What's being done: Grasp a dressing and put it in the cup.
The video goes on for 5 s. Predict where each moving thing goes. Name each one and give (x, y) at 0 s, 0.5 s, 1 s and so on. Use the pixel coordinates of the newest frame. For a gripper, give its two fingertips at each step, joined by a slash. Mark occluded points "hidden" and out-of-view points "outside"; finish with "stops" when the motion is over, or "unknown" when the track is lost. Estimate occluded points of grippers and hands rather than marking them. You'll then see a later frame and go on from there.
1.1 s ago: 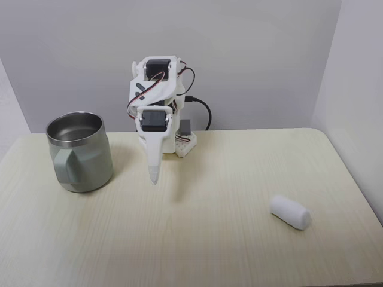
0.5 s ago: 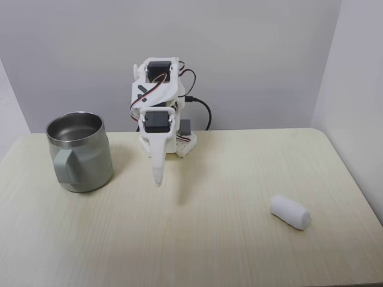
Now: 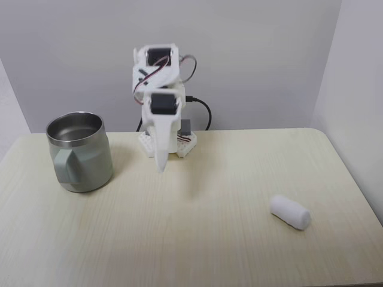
white gauze roll: (290, 212) (290, 212) (290, 212) (290, 212) (290, 213) (292, 191) (295, 164) (222, 133) (131, 102) (59, 83) (68, 112)
white robot gripper: (161, 169)/(162, 172) (197, 162)/(214, 160) (248, 180)/(280, 172) (273, 204)/(297, 190) (275, 221)/(294, 207) (282, 203)/(300, 190) (290, 175)/(308, 166) (220, 143)/(229, 135) (131, 109)/(128, 103) (61, 88)/(49, 83) (71, 115)/(56, 112)

